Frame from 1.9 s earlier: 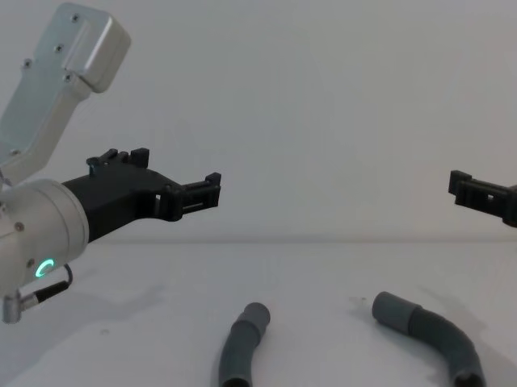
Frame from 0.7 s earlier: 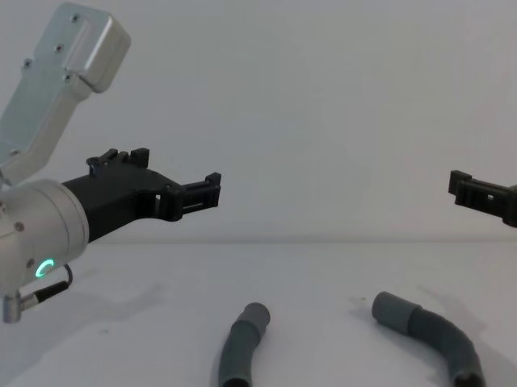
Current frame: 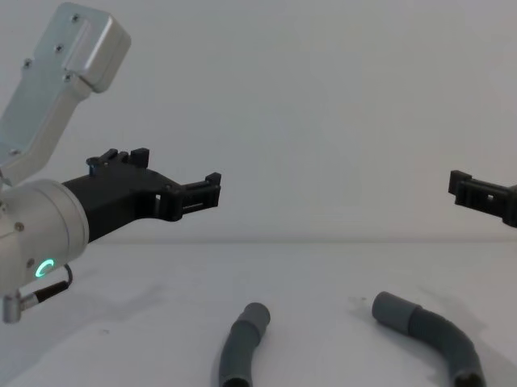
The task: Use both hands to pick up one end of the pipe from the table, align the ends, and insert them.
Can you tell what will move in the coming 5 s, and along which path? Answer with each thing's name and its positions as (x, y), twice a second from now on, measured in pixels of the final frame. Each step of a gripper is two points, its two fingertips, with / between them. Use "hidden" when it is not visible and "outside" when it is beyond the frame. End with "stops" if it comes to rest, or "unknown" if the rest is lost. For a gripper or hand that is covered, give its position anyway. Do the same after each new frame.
left gripper: (145, 160)/(217, 190) (145, 160)/(217, 190) (145, 160)/(217, 190) (149, 162)/(221, 193) (170, 181)/(241, 209) (196, 218)/(268, 244) (207, 250)/(281, 277) (209, 274)/(284, 302) (212, 298)/(288, 327) (218, 314)/(289, 342) (232, 321)/(300, 348)

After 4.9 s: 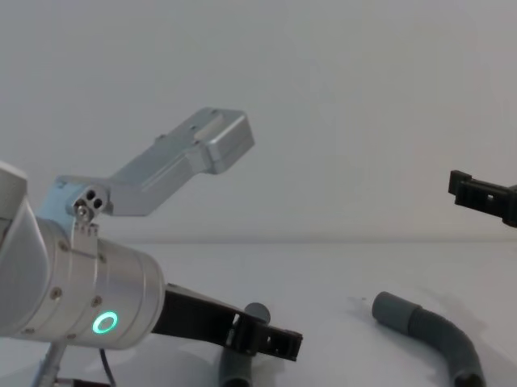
gray corrugated pipe with white connector: (245, 341) (245, 341) (259, 343) (256, 346) stops
left gripper: (230, 320)/(298, 347) (240, 325)/(305, 352) (251, 331)/(296, 347) (266, 336)/(282, 344) stops
right gripper: (453, 184)/(515, 160) (453, 184)/(515, 160) (453, 184)/(515, 160) (453, 184)/(515, 160) (453, 187)/(515, 164) (461, 220)/(515, 201) (458, 253)/(515, 238) (440, 277)/(508, 263) (420, 295)/(492, 281) (408, 312)/(479, 298) (405, 326)/(475, 312)

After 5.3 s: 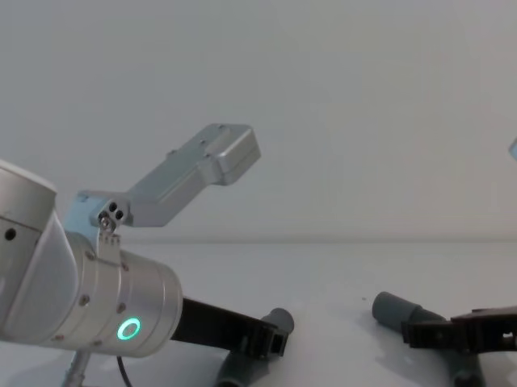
gray corrugated pipe with white connector: (256, 346) (256, 346) (256, 346) (256, 346) (256, 346) (256, 346) (257, 345) (257, 344) (258, 321) (254, 296) (244, 285)
gray corrugated pipe with socket: (436, 333) (436, 333) (442, 331) (445, 321) (448, 308) (456, 293) (474, 274) (491, 255) (500, 253) (501, 260) (498, 269)
left gripper: (266, 336)/(282, 344) (266, 336)/(282, 344) (266, 336)/(282, 344) (266, 336)/(282, 344) (266, 336)/(282, 344) (266, 336)/(282, 344) (267, 334)/(283, 343) (267, 332)/(284, 341) (270, 308)/(289, 319) (263, 279)/(288, 297) (254, 267)/(276, 289)
right gripper: (406, 333)/(475, 319) (412, 336)/(472, 325) (429, 336)/(458, 328) (434, 324)/(456, 317) (436, 309)/(458, 302) (447, 294)/(468, 287) (471, 280)/(489, 272) (495, 266)/(510, 257) (506, 266)/(515, 256) (511, 274)/(515, 261) (512, 286)/(515, 269)

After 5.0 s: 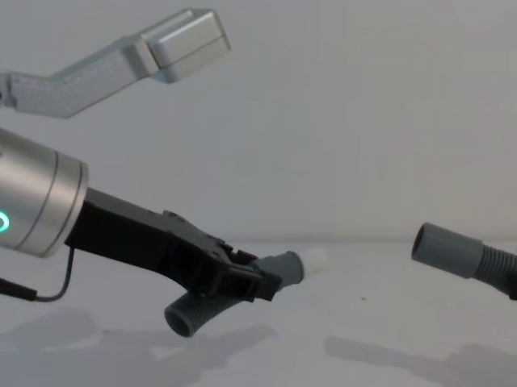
gray corrugated pipe with white connector: (244, 285) (253, 283) (262, 280) (267, 282) (271, 286) (275, 289) (278, 292) (277, 288) (275, 288) (278, 290) (282, 289)
gray corrugated pipe with socket: (498, 269) (491, 282) (484, 295) (482, 302) (480, 308) (478, 311) (477, 303) (474, 309) (471, 315) stops
left gripper: (254, 267)/(276, 289) (265, 265)/(284, 290) (276, 262)/(292, 291) (282, 265)/(296, 294) (285, 268)/(299, 297) (289, 271)/(302, 300) (292, 273)/(305, 303) (291, 270)/(303, 298) (289, 270)/(301, 298) (291, 272)/(303, 301) (294, 273)/(307, 301)
right gripper: (512, 286)/(515, 269) (505, 299)/(513, 281) (498, 313)/(508, 293) (495, 319)/(505, 299) (492, 324)/(501, 303) (489, 327)/(498, 306) (489, 320)/(497, 299) (486, 326)/(494, 305) (482, 332)/(490, 311) stops

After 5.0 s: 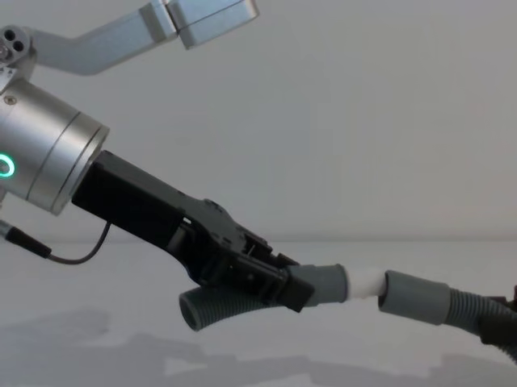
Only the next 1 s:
gray corrugated pipe with white connector: (282, 289) (288, 290) (290, 296)
right gripper: (481, 331)/(489, 308) (480, 329)/(488, 306) (477, 320)/(485, 298)

